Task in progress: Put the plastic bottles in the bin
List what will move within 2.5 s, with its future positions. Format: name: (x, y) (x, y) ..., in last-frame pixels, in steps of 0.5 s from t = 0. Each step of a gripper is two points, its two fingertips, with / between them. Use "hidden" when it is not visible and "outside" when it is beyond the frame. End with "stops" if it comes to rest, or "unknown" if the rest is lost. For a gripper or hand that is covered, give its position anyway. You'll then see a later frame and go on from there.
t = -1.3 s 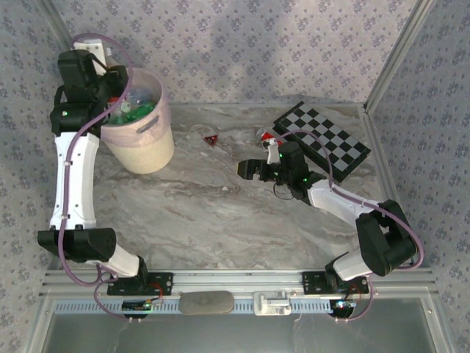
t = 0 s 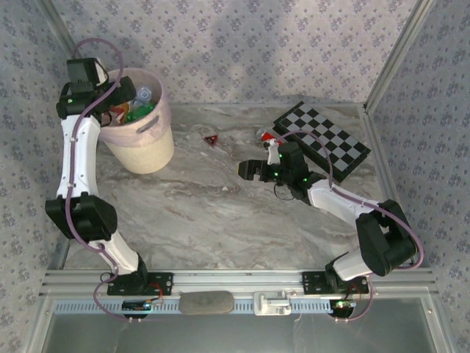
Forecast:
robot's left gripper: (98, 98)/(126, 88) (101, 115)/(130, 105) (129, 176)/(155, 168) (126, 179)/(152, 175) (129, 176)/(154, 172) (127, 172)/(153, 167)
robot's right gripper: (239, 167)/(257, 168) (267, 159)/(289, 160) (300, 162)/(325, 161) (315, 169)/(340, 170) stops

